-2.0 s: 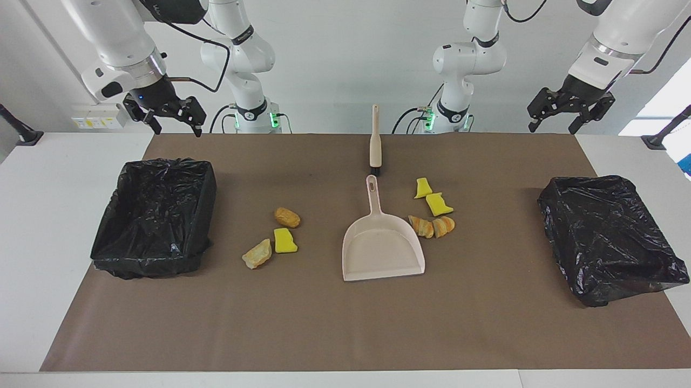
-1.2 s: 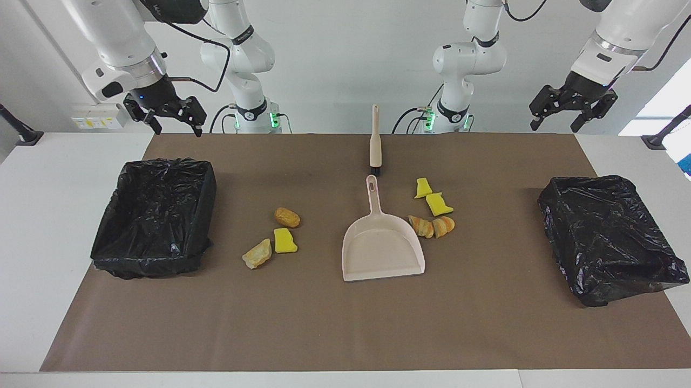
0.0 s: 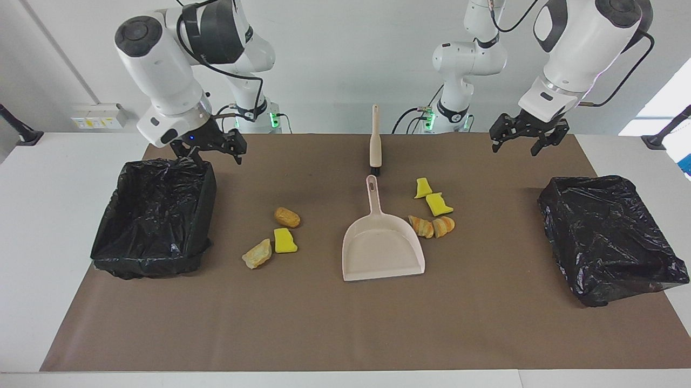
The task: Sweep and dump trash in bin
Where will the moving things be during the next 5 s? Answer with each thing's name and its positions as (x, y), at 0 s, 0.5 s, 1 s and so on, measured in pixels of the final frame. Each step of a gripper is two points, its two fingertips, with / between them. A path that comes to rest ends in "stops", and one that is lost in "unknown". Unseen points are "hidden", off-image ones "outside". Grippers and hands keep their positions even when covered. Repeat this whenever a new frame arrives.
beige hand brush: (376, 144) (376, 144) (376, 144) (376, 144) (376, 144) (376, 144) (376, 144) (376, 144) (376, 145) (376, 147) (392, 149)
robot's left gripper: (497, 150)/(533, 153) (468, 147)/(502, 149) (462, 142)/(494, 144) (459, 145)/(491, 147) (426, 130)/(457, 131) (392, 122)/(419, 124) (371, 123)/(396, 126) (362, 123)/(386, 126) (362, 123)/(386, 124) (373, 125)/(380, 126) (382, 126)/(388, 126)
robot's right gripper: (202, 165)/(239, 163) (240, 196)/(274, 194) (284, 200)/(317, 201) (326, 204)/(357, 207) (331, 208)/(362, 210) stops

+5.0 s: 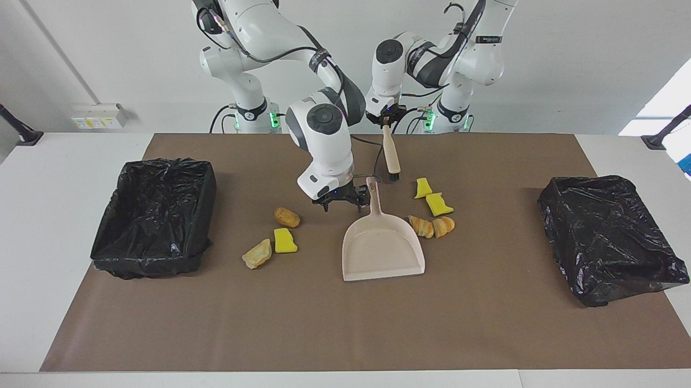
beige dustpan: (382, 237) (382, 237) (382, 237) (382, 237) (382, 237) (383, 239) (368, 231) (358, 220) (356, 208) (358, 202) (361, 202)
beige hand brush: (390, 150) (417, 146) (463, 170) (497, 195) (494, 197) (494, 197) (483, 196) (476, 194) (468, 193) (450, 192) (431, 190)
notched yellow sponge piece: (438, 204) (438, 204) (438, 204) (438, 204) (438, 204) (438, 204) (438, 204) (438, 204) (438, 204) (430, 203) (412, 199)
croissant half: (444, 226) (444, 226) (444, 226) (444, 226) (444, 226) (444, 226) (444, 226) (444, 226) (444, 226) (439, 227) (429, 227)
robot's left gripper: (381, 127)/(388, 126) (403, 118)/(410, 116) (452, 143)/(459, 141) (476, 171)/(482, 169) (475, 173)/(481, 171) (474, 173)/(481, 171) (468, 172)/(475, 170) (461, 170)/(467, 169) (455, 170)/(462, 169) (435, 171)/(442, 169) (416, 168)/(423, 167)
robot's right gripper: (328, 210)/(359, 211) (339, 204)/(369, 203) (356, 198)/(386, 194) (360, 197)/(386, 193) (363, 197)/(380, 195) (364, 198)/(373, 197) (325, 194)/(334, 190) (313, 193)/(319, 185) (313, 197)/(314, 189) (313, 198)/(313, 189) (319, 200)/(319, 192)

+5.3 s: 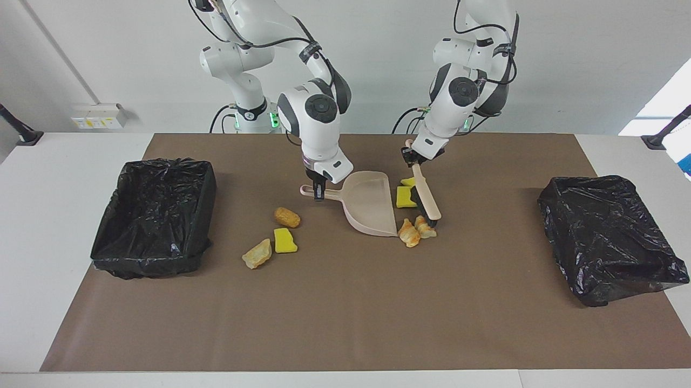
beige hand brush: (423, 189) (432, 181) (436, 178) (419, 182) (425, 185) (447, 205) (435, 221) (423, 215) (415, 203) (426, 199) (429, 196)
small yellow sponge piece: (411, 182) (411, 182) (411, 182) (400, 189) (394, 193) (392, 193) (391, 192) (391, 192) (385, 189) stops
notched yellow sponge piece: (405, 197) (406, 197) (406, 197) (400, 205) (397, 210) (395, 210) (393, 208) (392, 208) (379, 201) (369, 195) (369, 195)
croissant half: (408, 234) (408, 234) (408, 234) (408, 234) (408, 234) (408, 234) (407, 234) (404, 230) (396, 221) (390, 216) (390, 216)
croissant half: (424, 227) (424, 226) (424, 226) (424, 226) (424, 226) (424, 226) (422, 225) (421, 224) (408, 211) (399, 202) (400, 202)
robot's left gripper: (410, 166)/(417, 165) (422, 156)/(429, 155) (421, 154)/(428, 152) (400, 159)/(407, 157) (404, 158)/(412, 158) (440, 177)/(448, 177) (437, 195)/(445, 197) (429, 191)/(437, 193) (409, 172)/(417, 174) (424, 169)/(431, 170) (422, 171)/(430, 170)

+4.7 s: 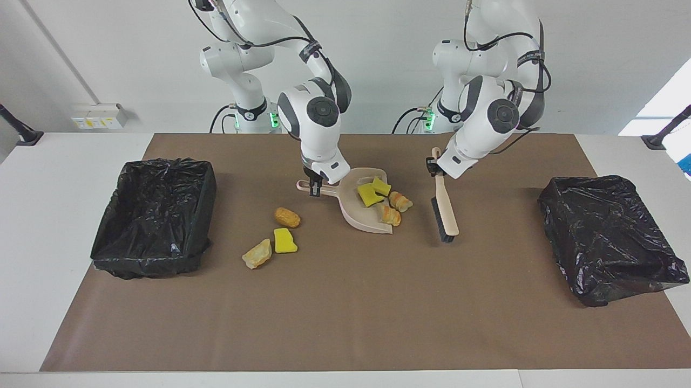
beige dustpan: (357, 198) (357, 198) (356, 200) (354, 205) (341, 209) (315, 208) (268, 208) (206, 203) (162, 193) (141, 188) (126, 194)
beige hand brush: (443, 203) (416, 190) (404, 186) (415, 190) (441, 198) (448, 197) (421, 183) (379, 167) (372, 166) stops
small yellow sponge piece: (381, 188) (381, 188) (368, 189) (360, 193) (350, 197) (325, 195) (282, 194) (221, 189) (176, 180) (153, 175) (141, 181)
notched yellow sponge piece: (369, 195) (369, 195) (358, 197) (350, 202) (339, 206) (313, 205) (269, 205) (208, 200) (162, 191) (139, 185) (126, 188)
croissant half: (390, 216) (390, 216) (380, 216) (373, 220) (363, 225) (339, 224) (294, 224) (231, 219) (186, 208) (162, 204) (150, 212)
croissant half: (401, 202) (399, 202) (386, 196) (378, 197) (369, 201) (346, 198) (305, 198) (245, 192) (201, 183) (178, 179) (165, 188)
robot's left gripper: (433, 175)/(440, 175) (407, 163)/(415, 163) (384, 156)/(391, 156) (400, 160)/(407, 160) (444, 175)/(452, 175) (453, 174)/(461, 174) (410, 154)/(418, 154) (365, 138)/(372, 138) (364, 142)/(371, 142) stops
robot's right gripper: (315, 196)/(315, 187) (315, 196)/(315, 187) (314, 196)/(314, 188) (305, 203)/(306, 195) (302, 209)/(303, 200) (270, 206)/(271, 197) (211, 205)/(214, 195) (147, 201)/(151, 192) (100, 190)/(104, 181) (73, 181)/(78, 172) (58, 178)/(64, 168)

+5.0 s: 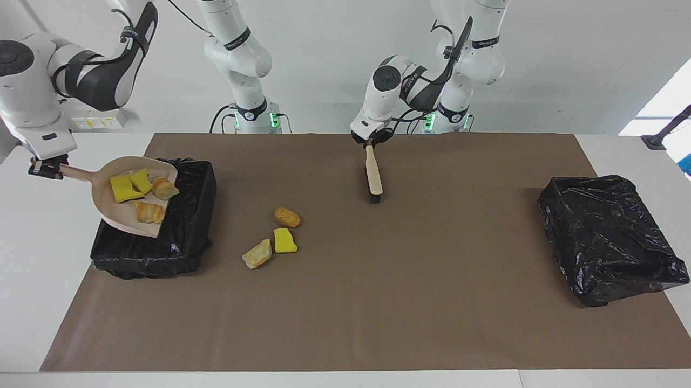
beige dustpan: (125, 194) (114, 180) (101, 162) (108, 167) (169, 193) (246, 214) (313, 237) (360, 253) (388, 260) stops
small yellow sponge piece: (140, 181) (145, 173) (154, 175) (152, 192) hidden (172, 197) stops
notched yellow sponge piece: (125, 189) (131, 180) (151, 192) (142, 204) (139, 212) stops
croissant half: (149, 212) (148, 206) (181, 213) (180, 214) hidden (180, 214) stops
croissant half: (164, 189) (190, 195) (189, 194) (189, 194) hidden (189, 194) stops
robot's left gripper: (363, 147)/(371, 147) (356, 147)/(381, 146) (380, 165)/(406, 162) (433, 176)/(460, 174) (481, 177)/(510, 176) (505, 158)/(537, 158) (511, 130)/(545, 130) stops
robot's right gripper: (57, 177)/(62, 167) (47, 156)/(53, 146) (25, 129)/(32, 119) (38, 135)/(45, 125) (105, 159)/(113, 151) (204, 169)/(215, 163) (289, 189)/(300, 187) (354, 204)/(364, 203) (377, 215)/(389, 214) (365, 194)/(396, 193) (359, 149)/(387, 150)

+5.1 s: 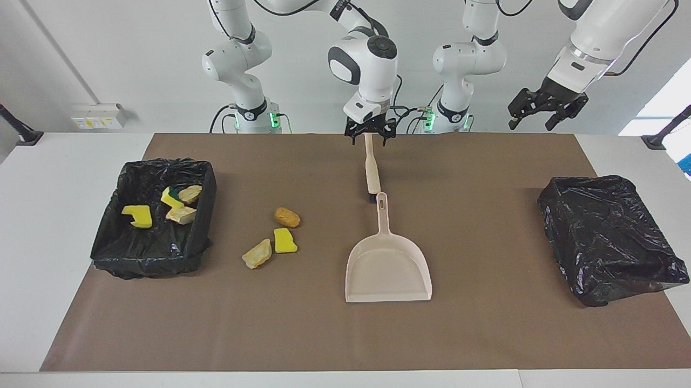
beige dustpan: (388, 259) (388, 259) (388, 259) (388, 259) (388, 259) (388, 259) (388, 259) (388, 259) (390, 258) (406, 251) (411, 237)
beige hand brush: (371, 168) (371, 168) (371, 168) (367, 170) (346, 172) (306, 182) (259, 204) (246, 221) (263, 221) (263, 213) (263, 214)
squarish yellow sponge piece: (285, 240) (285, 240) (285, 240) (285, 240) (285, 240) (285, 240) (285, 240) (286, 239) (294, 235) (311, 227) (314, 225)
pale bread chunk: (257, 254) (257, 254) (257, 254) (257, 254) (257, 254) (257, 254) (257, 254) (261, 253) (275, 246) (293, 238) (296, 236)
robot's left gripper: (514, 127)/(548, 128) (514, 133)/(549, 133) (473, 178)/(507, 177) (425, 207)/(456, 206) (389, 220)/(419, 221) (370, 214)/(399, 216) (373, 216)/(402, 218) (372, 215)/(400, 217) (375, 214)/(387, 215) (405, 205)/(416, 207) (425, 187)/(436, 190)
robot's right gripper: (355, 144)/(383, 145) (355, 139)/(381, 139) (358, 142)/(374, 142) (365, 143)/(372, 144) (343, 141)/(350, 141) (305, 147)/(313, 147) (257, 168)/(265, 168) (241, 192)/(249, 191) (255, 187)/(263, 185) (251, 179)/(259, 177) (253, 180)/(262, 179)

